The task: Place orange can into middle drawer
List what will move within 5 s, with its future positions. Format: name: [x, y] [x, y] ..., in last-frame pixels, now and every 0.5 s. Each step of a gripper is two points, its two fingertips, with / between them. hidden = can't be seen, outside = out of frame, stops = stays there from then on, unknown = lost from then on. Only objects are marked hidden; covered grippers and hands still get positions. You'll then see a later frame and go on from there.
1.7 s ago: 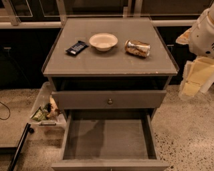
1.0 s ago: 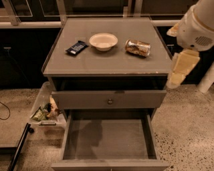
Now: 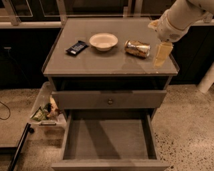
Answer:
robot gripper: [156, 67]/[148, 26] [153, 66]/[148, 26] [150, 65]/[147, 27] [147, 64]/[147, 29] [144, 63]/[147, 32] [141, 61]/[148, 36] [139, 60]/[146, 38] [137, 58]/[144, 40] [136, 54]/[140, 43] [137, 54]/[140, 43] [136, 52]/[140, 42]

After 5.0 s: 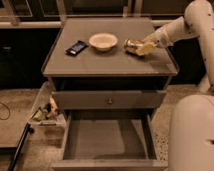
orange can: [136, 47] [136, 47] [140, 53] [148, 74] [151, 88] [151, 97] [144, 111] [133, 125] [129, 129] [127, 128] [126, 128]
robot gripper: [136, 52]/[140, 42] [137, 54]/[139, 41] [141, 60]/[143, 45] [149, 82]/[150, 65] [152, 96]/[152, 79] [152, 107]/[152, 90] [145, 120]/[145, 104] [134, 134]/[134, 118] [130, 138]/[130, 122] [128, 137]/[130, 121] [126, 136]/[128, 122]

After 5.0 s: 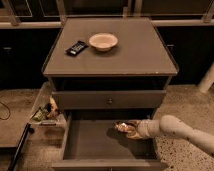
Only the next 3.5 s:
orange can: [126, 128] [123, 129] [121, 129] [120, 130] [120, 131] [119, 133] stops
robot gripper: [126, 136]/[128, 122] [124, 137]/[125, 123] [122, 137]/[123, 124] [121, 137]/[123, 124] [121, 138]/[122, 124] [121, 143]/[123, 122] [126, 149]/[127, 118] [129, 151]/[131, 117]

